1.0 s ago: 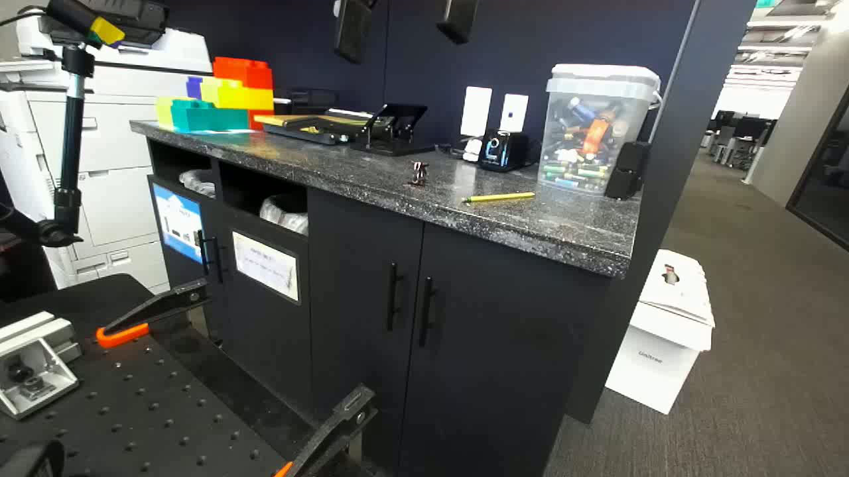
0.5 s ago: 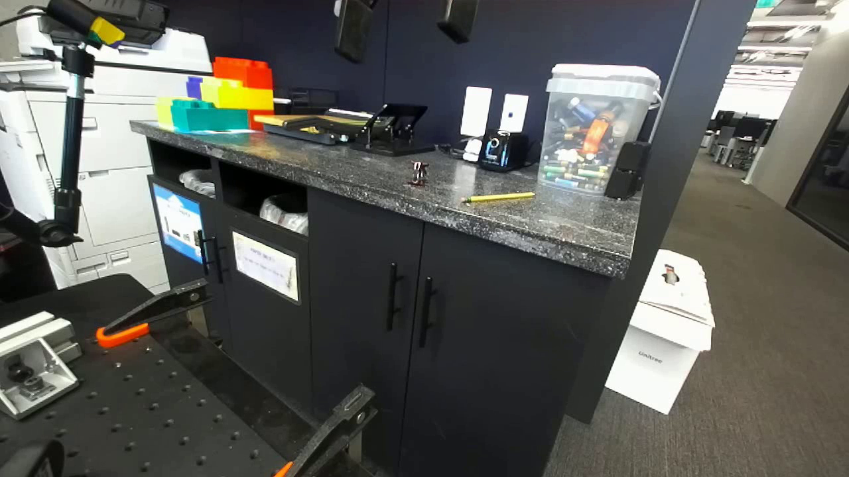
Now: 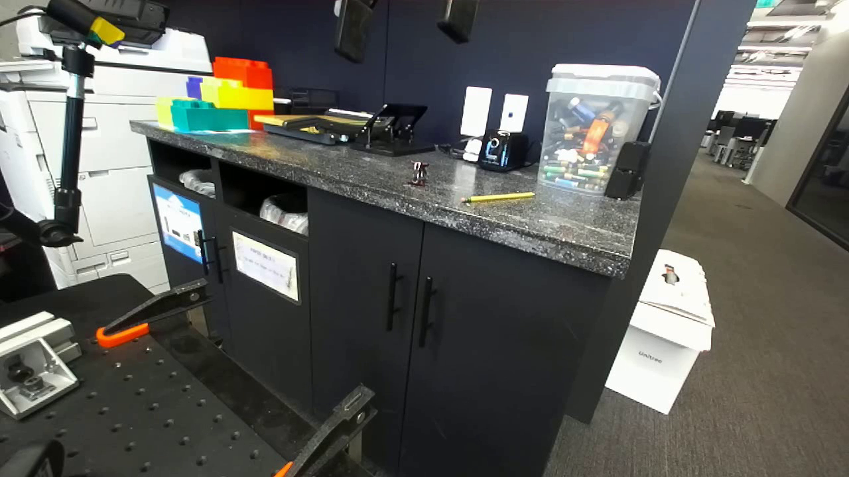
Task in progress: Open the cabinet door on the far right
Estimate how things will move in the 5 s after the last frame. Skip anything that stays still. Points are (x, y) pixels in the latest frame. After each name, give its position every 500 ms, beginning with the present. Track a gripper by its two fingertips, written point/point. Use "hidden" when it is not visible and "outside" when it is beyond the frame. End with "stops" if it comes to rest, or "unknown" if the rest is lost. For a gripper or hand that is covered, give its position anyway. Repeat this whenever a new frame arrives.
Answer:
gripper: (447, 36)/(350, 54) (447, 36)/(350, 54) (454, 109)/(367, 109) (392, 240)/(342, 208) (404, 306)/(366, 272) (422, 350)/(387, 320) (430, 352)/(395, 325) (436, 336)/(404, 314) (432, 320)/(420, 312) (427, 316)/(422, 313) (416, 333)/(411, 329)

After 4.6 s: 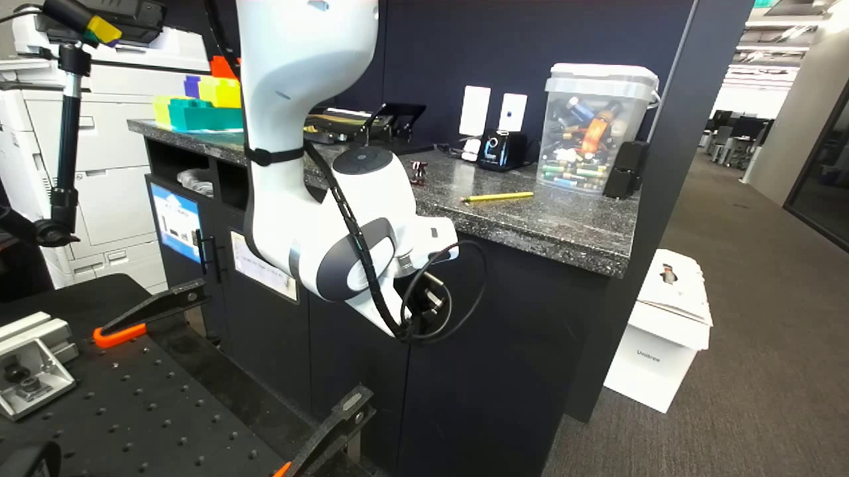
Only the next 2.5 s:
black cabinet door with bar handle: (494, 363) hidden hidden hidden (517, 424) (517, 424)
gripper: (427, 316)/(422, 313) (411, 344)/(406, 340) outside outside outside/(452, 476) outside/(447, 438)

